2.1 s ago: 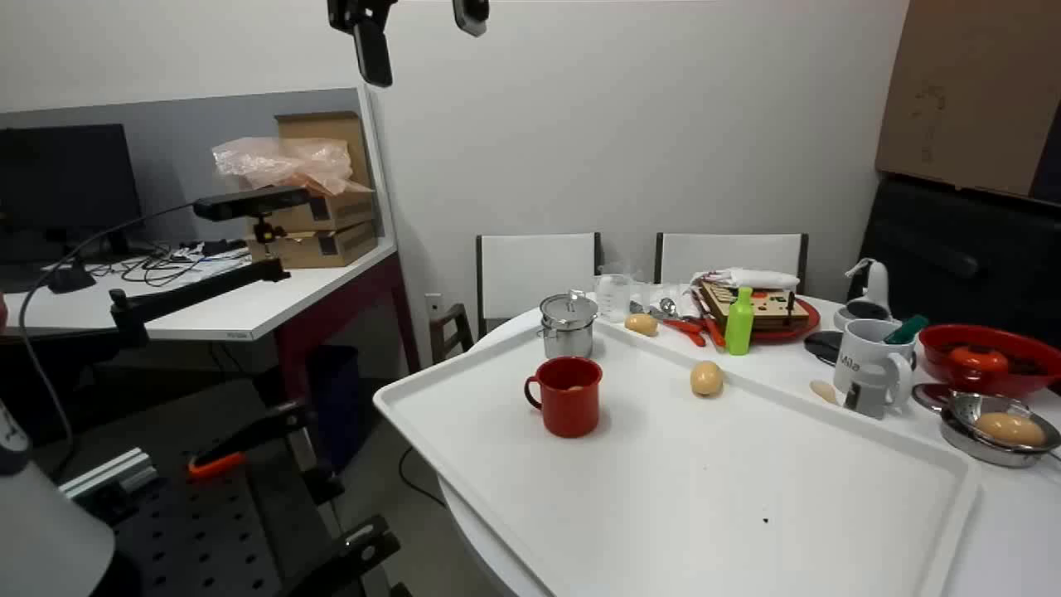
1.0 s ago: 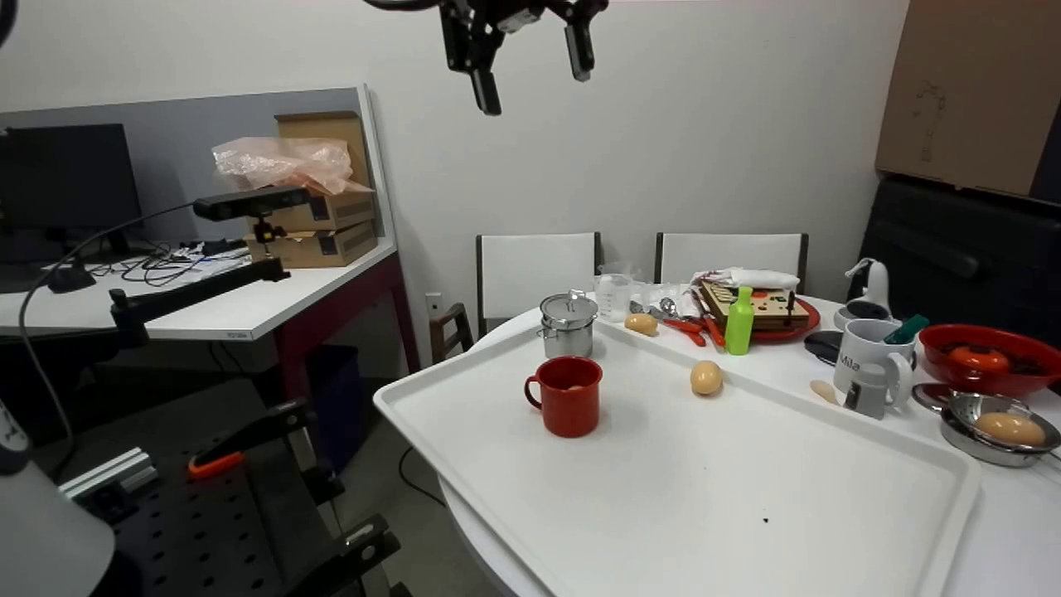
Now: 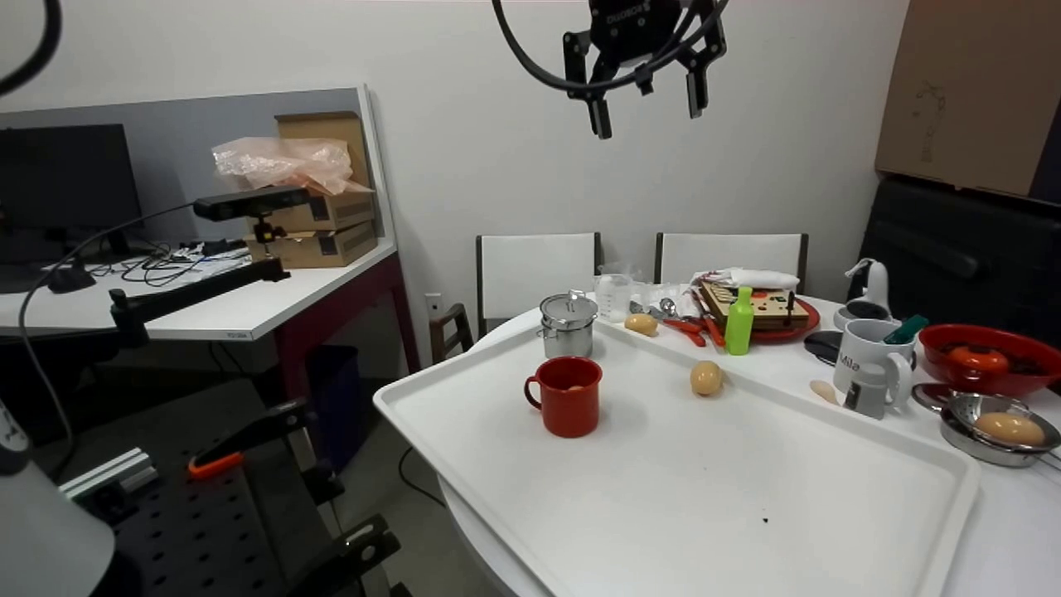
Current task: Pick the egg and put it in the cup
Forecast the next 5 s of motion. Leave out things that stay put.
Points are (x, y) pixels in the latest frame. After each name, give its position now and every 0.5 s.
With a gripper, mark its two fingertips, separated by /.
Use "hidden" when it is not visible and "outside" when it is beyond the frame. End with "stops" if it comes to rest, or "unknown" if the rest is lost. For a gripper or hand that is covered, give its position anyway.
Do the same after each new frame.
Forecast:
gripper: (694, 120)/(610, 140) (710, 153)/(631, 169) (726, 217)/(654, 225) (767, 248)/(695, 254) (764, 251)/(693, 254) (761, 288)/(696, 282) (757, 331)/(695, 321) (744, 368)/(685, 354) (744, 378)/(685, 363) (734, 387)/(676, 371) (739, 373)/(681, 361)

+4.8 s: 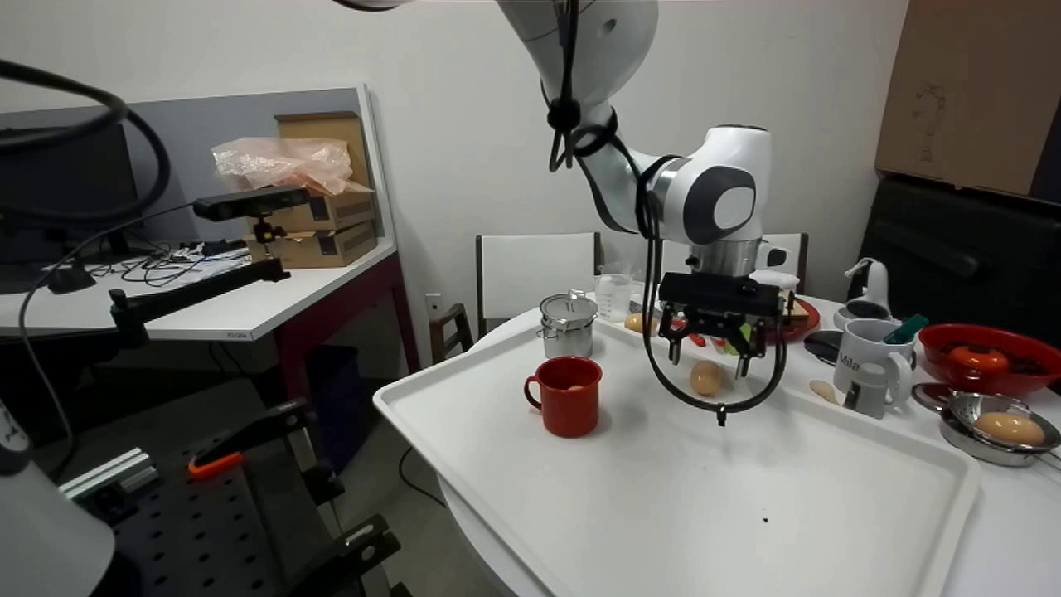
brown egg: (706, 380) (706, 380) (706, 380) (710, 366) (715, 327) (679, 309) (641, 315) (629, 314) (607, 322) (576, 329) (557, 341)
gripper: (736, 378)/(678, 364) (742, 379)/(684, 368) (734, 394)/(682, 385) (723, 389)/(698, 386) (725, 359)/(716, 358) (692, 330)/(683, 330) (646, 352)/(637, 351) (639, 348)/(630, 347) (621, 356)/(613, 354) (587, 363)/(580, 362) (572, 372)/(555, 366)

